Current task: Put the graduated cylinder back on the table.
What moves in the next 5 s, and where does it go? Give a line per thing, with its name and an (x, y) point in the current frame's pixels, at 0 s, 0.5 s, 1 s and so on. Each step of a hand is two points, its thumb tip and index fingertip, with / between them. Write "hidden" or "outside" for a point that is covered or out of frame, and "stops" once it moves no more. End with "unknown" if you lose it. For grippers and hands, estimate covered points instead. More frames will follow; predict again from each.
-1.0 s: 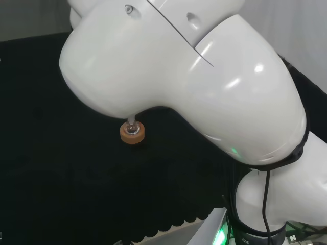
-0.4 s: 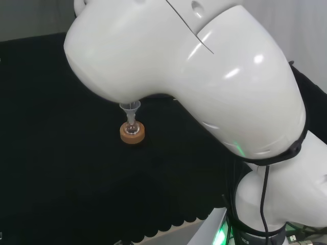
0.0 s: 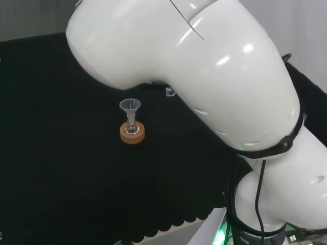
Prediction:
clear graduated cylinder: (160, 75) (149, 65) (136, 57) (132, 60) (131, 64) (130, 66) (132, 66) (134, 66) (135, 66) stops
robot hand: (156, 65)/(148, 61) (146, 55)/(137, 52) (134, 48)/(125, 45) (131, 50)/(122, 48) (131, 53)/(122, 51) (131, 55)/(122, 53) (132, 55)/(123, 53) (135, 55)/(126, 53) (139, 54)/(126, 52) (143, 53)/(126, 50) (145, 50)/(126, 48)

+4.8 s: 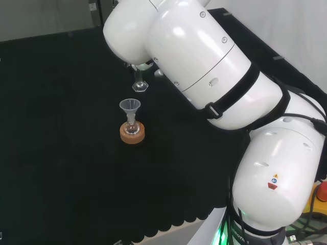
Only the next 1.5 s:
robot hand: (144, 53)/(126, 50) (146, 47)/(127, 45) (148, 42)/(128, 39) (150, 37)/(129, 34)

